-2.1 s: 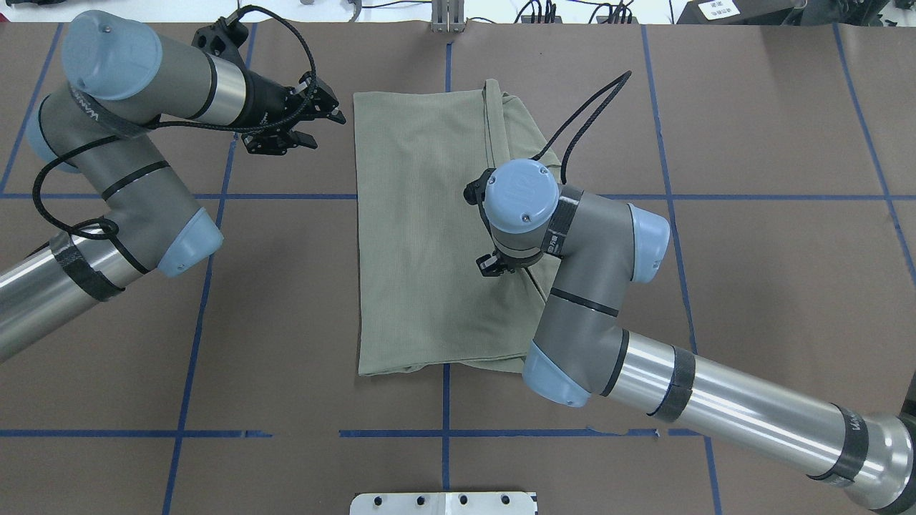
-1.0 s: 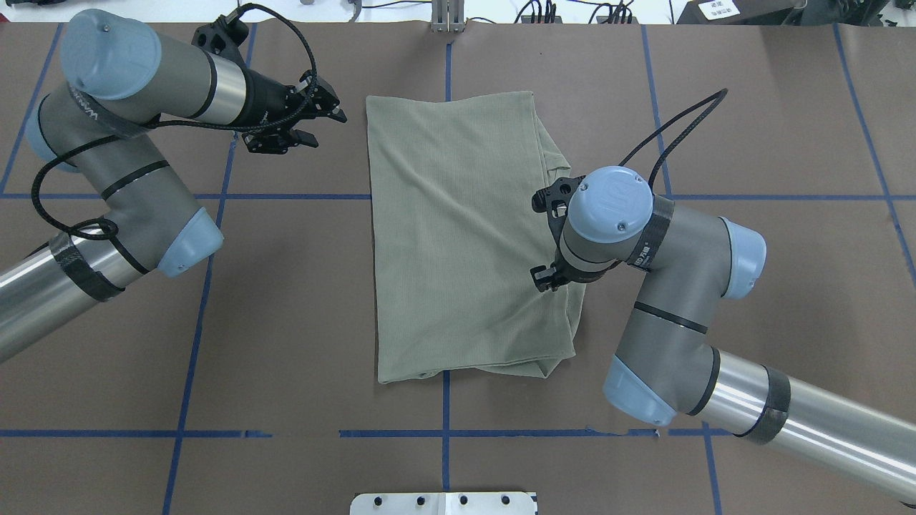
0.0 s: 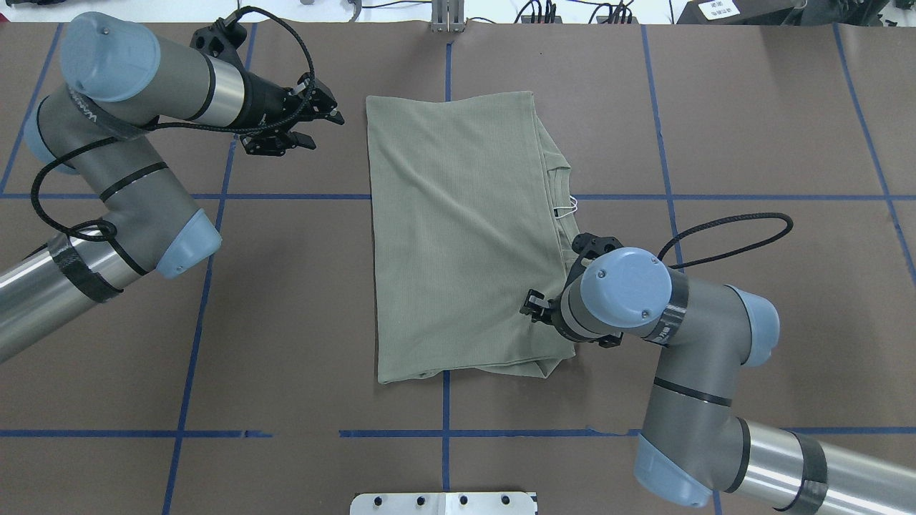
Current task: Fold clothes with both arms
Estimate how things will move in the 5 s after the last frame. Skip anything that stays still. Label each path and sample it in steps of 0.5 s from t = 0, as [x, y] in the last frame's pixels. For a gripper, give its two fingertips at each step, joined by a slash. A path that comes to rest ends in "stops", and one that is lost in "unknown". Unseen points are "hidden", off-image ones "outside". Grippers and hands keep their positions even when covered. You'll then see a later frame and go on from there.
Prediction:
olive green shirt: [471, 237] [471, 237] [471, 237] [471, 237] [472, 239] [477, 248] [483, 258] [488, 266] [488, 266] [489, 268] [488, 277]
robot's left gripper: [314, 143]/[340, 121] [314, 143]/[340, 121] [314, 144]/[340, 121] [313, 145]/[340, 122] [333, 176]/[358, 151] [355, 305]/[381, 280] [375, 392]/[403, 368] [381, 402]/[406, 382] [386, 400]/[399, 389] [396, 394]/[397, 393] [394, 428]/[395, 427]
robot's right gripper: [533, 316]/[578, 334] [544, 323]/[581, 344] [551, 332]/[569, 342] [558, 338]/[562, 340] [568, 352]/[571, 354] [575, 376]/[579, 378] [575, 378]/[579, 380] [575, 378]/[579, 380] [576, 378]/[579, 380] [574, 379]/[578, 381] [581, 403]/[584, 406]

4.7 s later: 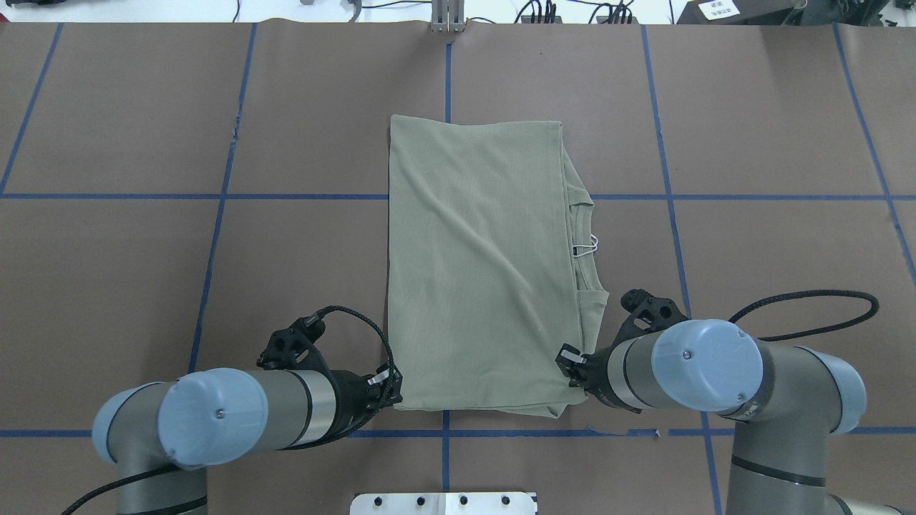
olive green shirt: [490, 269] [487, 281] [484, 289] [483, 255] [482, 246] [479, 239] stops
robot's left gripper: [395, 399]/[395, 398] [397, 435]/[398, 434] [398, 346]/[399, 345] [373, 239]/[374, 239] [376, 193]/[376, 193] [341, 139]/[364, 123] [322, 129]/[348, 116] [197, 125]/[227, 123] outside/[24, 105] outside outside
robot's right gripper: [573, 383]/[577, 385] [587, 406]/[591, 409] [584, 344]/[588, 347] [564, 241]/[567, 244] [547, 199]/[550, 202] [537, 141]/[560, 149] [575, 111]/[621, 125] [695, 100]/[741, 110] [829, 92]/[877, 95] [914, 101]/outside outside

